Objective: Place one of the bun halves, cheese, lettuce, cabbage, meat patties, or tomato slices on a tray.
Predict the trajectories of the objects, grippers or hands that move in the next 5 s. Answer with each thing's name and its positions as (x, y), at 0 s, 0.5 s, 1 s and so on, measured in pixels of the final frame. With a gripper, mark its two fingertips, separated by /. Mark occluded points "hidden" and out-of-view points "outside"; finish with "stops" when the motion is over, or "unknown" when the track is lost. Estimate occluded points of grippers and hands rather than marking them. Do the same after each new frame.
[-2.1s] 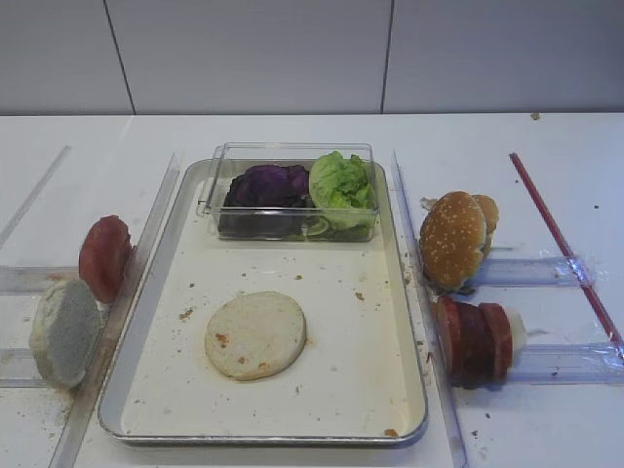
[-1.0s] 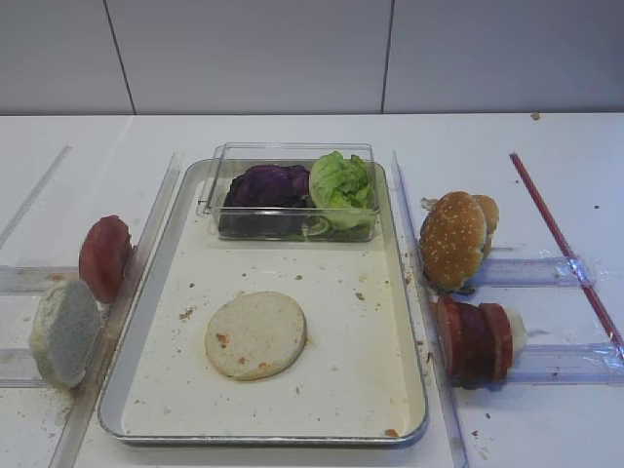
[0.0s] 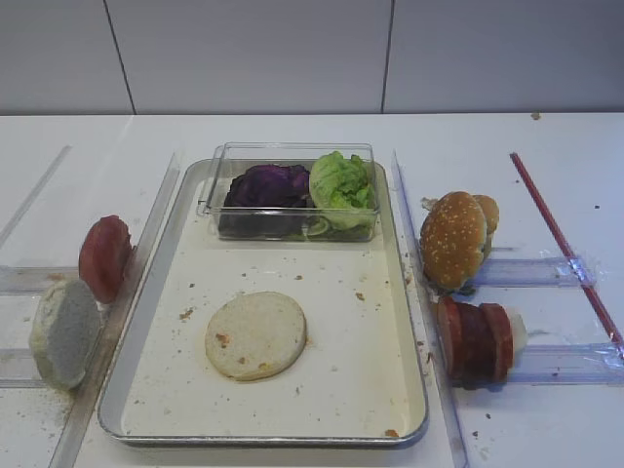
green lettuce leaf: (340, 189) (340, 189) (340, 189) (340, 189) (340, 189) (340, 189) (340, 189) (340, 191) (342, 192) (345, 191) (346, 168)
black robot gripper: outside outside outside (440, 77)/(497, 82) (331, 134)/(384, 140) (320, 160)/(370, 168) (312, 177)/(362, 185) (308, 192)/(356, 200) (317, 194)/(349, 198) (332, 186)/(339, 187) (326, 158)/(335, 160)

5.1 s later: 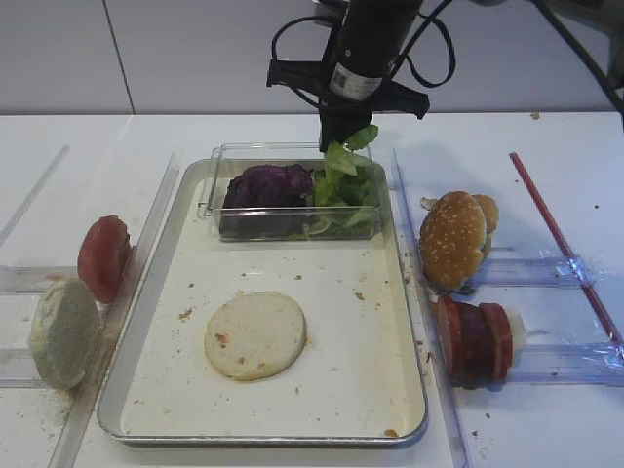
green lettuce leaf: (346, 163) (340, 135) (346, 110) (332, 133) (295, 216) (272, 291) (270, 315) (271, 328) (274, 331) (276, 330) (277, 326)
black robot gripper: (325, 151)/(333, 153) (318, 117)/(328, 119) (322, 91)/(332, 93) (306, 111)/(316, 113) (264, 189)/(274, 191) (238, 263)/(247, 264) (240, 293)/(249, 293) (242, 330)/(252, 327) (225, 349)/(264, 336) (208, 352)/(274, 331) (210, 348)/(277, 328)

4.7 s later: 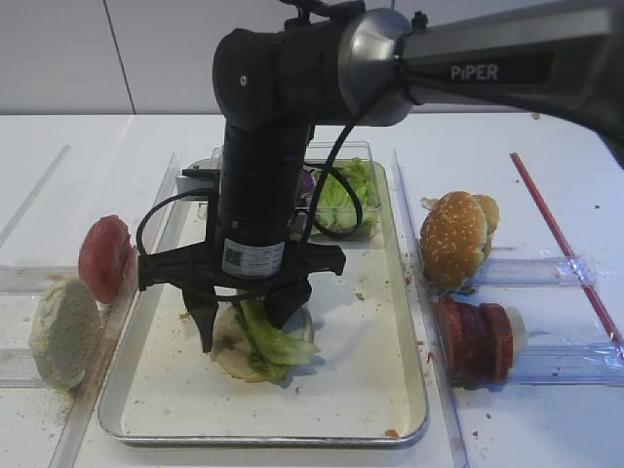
green lettuce leaf: (276, 330) (279, 323) (280, 320) stops
black robot gripper: (207, 352)/(274, 331) (213, 345)/(280, 325) (225, 311)/(291, 296) (239, 256)/(306, 247) (279, 198)/(346, 196) (451, 127)/(517, 128) (581, 151)/(622, 154) outside outside outside outside

